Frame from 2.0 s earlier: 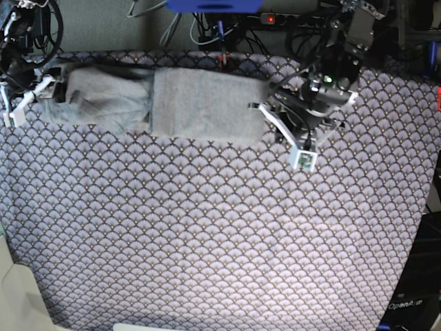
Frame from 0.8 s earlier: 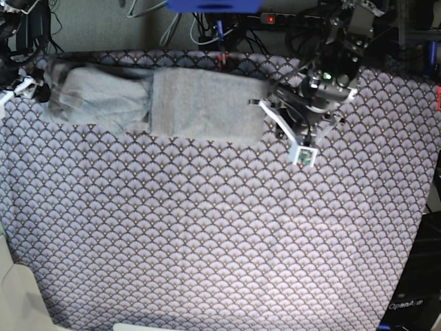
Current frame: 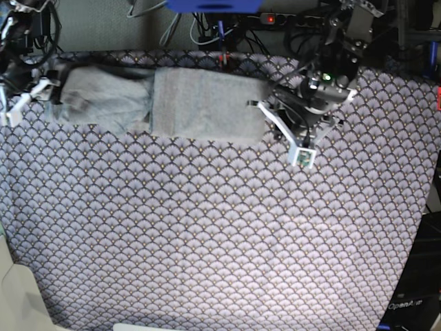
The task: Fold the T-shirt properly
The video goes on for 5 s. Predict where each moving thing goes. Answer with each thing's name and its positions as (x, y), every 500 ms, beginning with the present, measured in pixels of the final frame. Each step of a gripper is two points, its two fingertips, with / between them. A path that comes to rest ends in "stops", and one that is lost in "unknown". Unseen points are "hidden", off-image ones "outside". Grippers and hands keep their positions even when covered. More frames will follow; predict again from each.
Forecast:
grey T-shirt: (158, 102) (158, 102) (159, 102) (160, 102) (161, 102) (170, 102) (185, 103) (189, 105) (196, 107) (203, 107) (209, 108)
robot's left gripper: (274, 137)/(274, 137) (275, 138)/(274, 138) (275, 138)/(274, 138) (274, 138)/(274, 138) (274, 138)/(274, 138) (280, 136)/(280, 136) (319, 153)/(319, 153) (342, 159)/(341, 159) (365, 154)/(365, 154) stops
robot's right gripper: (68, 98)/(46, 97) (75, 96)/(53, 95) (72, 103)/(57, 100) (67, 98)/(65, 98) (60, 96)/(58, 96) (79, 101)/(76, 102) (116, 107)/(114, 108) (148, 123)/(145, 124) (180, 124)/(178, 126) (207, 127)/(204, 128) (231, 129)/(229, 131)

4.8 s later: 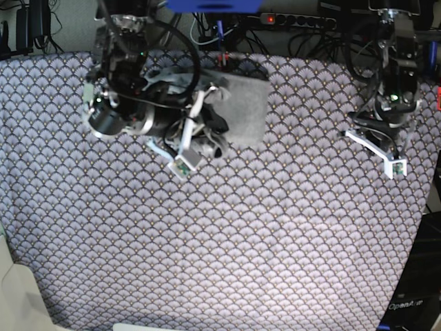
robot's left gripper: (368, 153)/(368, 153) (380, 155)/(380, 155) (414, 149)/(414, 150) (415, 145)/(415, 145) (414, 143)/(414, 143) (376, 156)/(376, 156) (302, 114)/(302, 113) (294, 97)/(294, 97) (294, 91)/(293, 91) (271, 93)/(271, 93) (266, 97)/(266, 97)
robot's right gripper: (224, 129)/(222, 131) (249, 133)/(247, 136) (256, 133)/(254, 136) (263, 120)/(247, 136) (286, 125)/(273, 145) (153, 163)/(152, 164) (133, 109)/(132, 110) (134, 101)/(133, 102) (136, 101)/(135, 102) (146, 100)/(145, 101) (168, 87)/(167, 88)

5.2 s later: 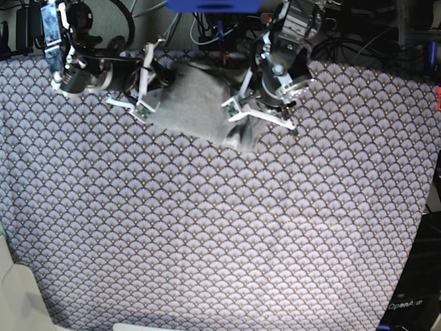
grey T-shirt: (211, 104) (214, 109) (215, 110) (214, 111) (213, 113) (205, 118) (195, 123) (195, 125) (197, 125) (200, 124) (201, 123)
robot's left gripper: (264, 103)/(264, 103) (256, 170)/(256, 170) (312, 134)/(312, 134) (282, 100)/(282, 100) (269, 108)/(269, 108) (244, 129)/(244, 129) (241, 172)/(241, 172) (284, 151)/(284, 151) (242, 167)/(242, 167) (224, 186)/(224, 186) (258, 177)/(258, 177)
robot's right gripper: (173, 79)/(172, 80) (187, 68)/(186, 69) (186, 70)/(185, 71) (186, 74)/(186, 75) (187, 73)/(186, 74) (191, 68)/(191, 69) (197, 58)/(196, 59) (141, 74)/(140, 75) (155, 85)/(154, 86) (174, 70)/(173, 71) (126, 83)/(126, 84)

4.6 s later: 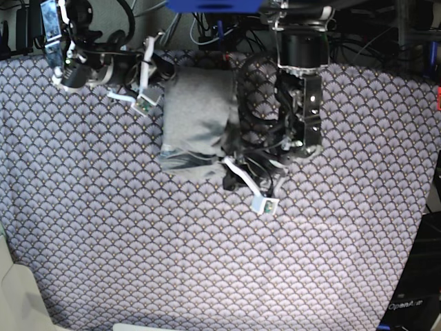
robot's left gripper: (224, 187)/(224, 187) (281, 177)/(280, 177) (349, 129)/(349, 129) (357, 124)/(357, 124) (357, 123)/(357, 123) (358, 119)/(358, 119) (359, 120)/(358, 120) (359, 119)/(358, 119) (360, 123)/(360, 123) stops
robot's right gripper: (172, 72)/(172, 73) (115, 91)/(114, 92) (160, 109)/(159, 109) (219, 102)/(218, 103) (233, 89)/(233, 90) (234, 89)/(233, 90) (233, 84)/(233, 85) (235, 121)/(234, 122) (210, 162)/(209, 163) (210, 159)/(210, 160) (207, 179)/(206, 180)

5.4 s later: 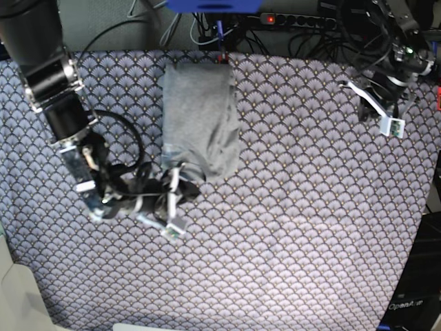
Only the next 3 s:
robot's left gripper: (359, 120)/(359, 120) (394, 122)/(394, 122) (401, 86)/(401, 86) (389, 39)/(389, 39) (360, 14)/(360, 14) (309, 1)/(309, 1) outside
robot's right gripper: (195, 193)/(195, 194) (101, 176)/(100, 176) (47, 95)/(46, 96) (26, 40)/(25, 40) outside outside outside

